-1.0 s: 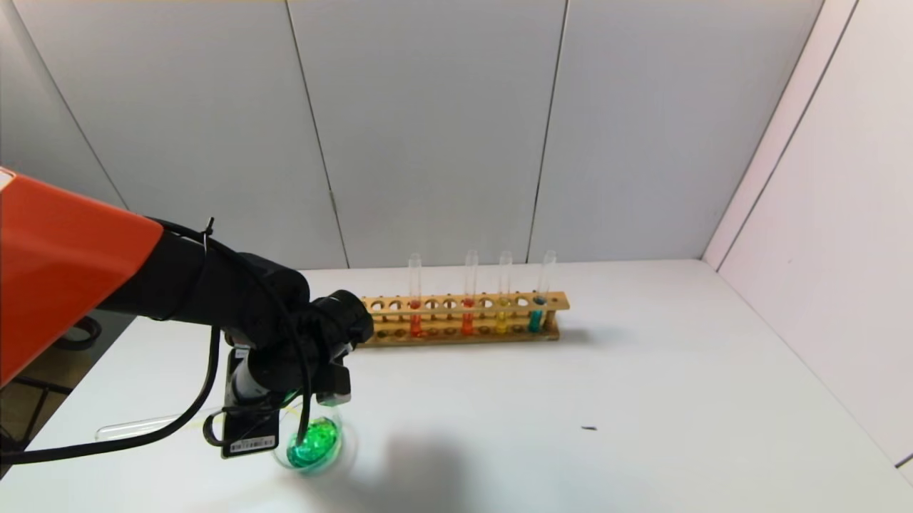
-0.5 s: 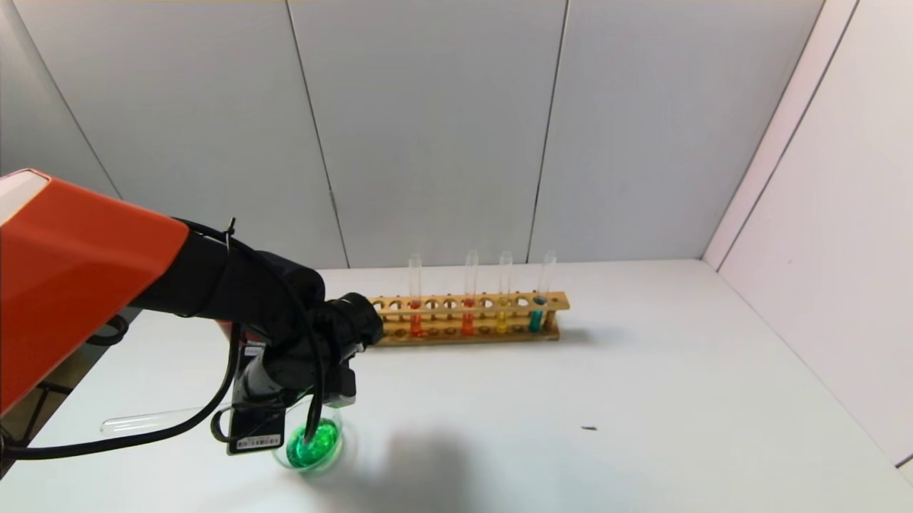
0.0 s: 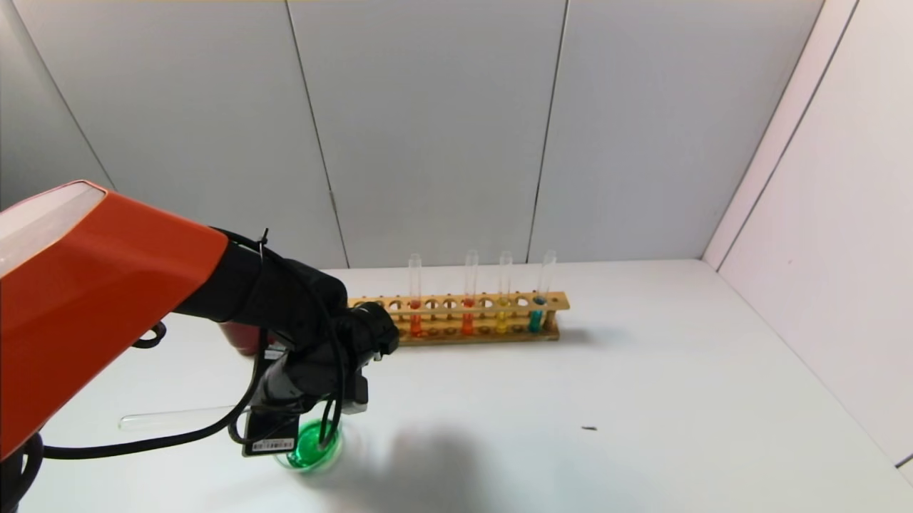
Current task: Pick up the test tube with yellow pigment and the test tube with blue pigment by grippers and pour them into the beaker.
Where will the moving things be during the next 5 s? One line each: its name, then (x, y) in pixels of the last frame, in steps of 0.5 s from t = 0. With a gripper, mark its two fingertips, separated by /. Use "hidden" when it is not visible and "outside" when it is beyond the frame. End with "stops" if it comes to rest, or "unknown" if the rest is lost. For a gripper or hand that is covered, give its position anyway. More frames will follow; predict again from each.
clear test tube with yellow pigment: (217, 413) (213, 421) (209, 428) (205, 431) (203, 370) (200, 310) (199, 257) (204, 253) (215, 269) (225, 290) (230, 294)
robot's left gripper: (260, 409)/(258, 423) (257, 419)/(255, 433) (259, 417)/(259, 431) (257, 405)/(262, 418) (257, 336)/(267, 345) (228, 269)/(242, 274) (205, 209)/(218, 210) (204, 213)/(216, 213) (215, 237)/(226, 236) (222, 255)/(233, 255) (214, 259)/(242, 258)

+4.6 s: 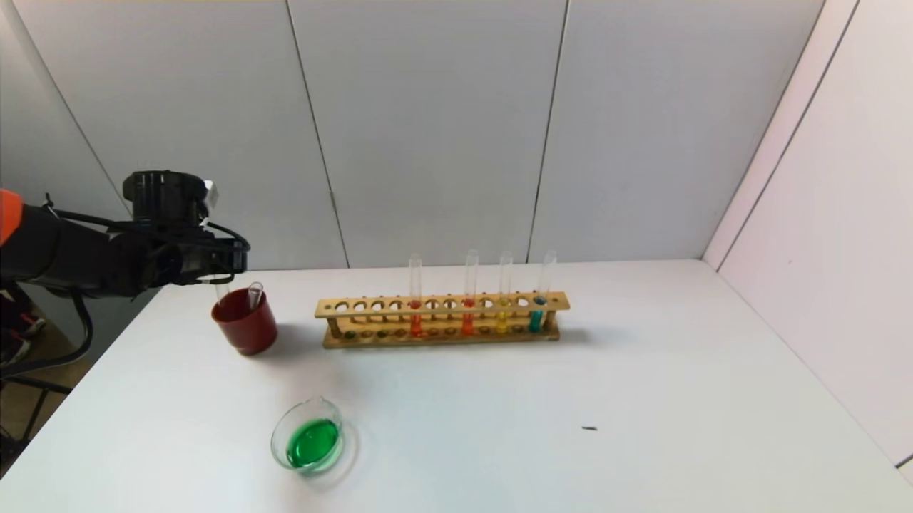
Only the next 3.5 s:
robot's left gripper: (223, 257)/(233, 257) (207, 257)/(246, 256) (173, 227)/(243, 227) (61, 209)/(162, 210) outside outside outside outside

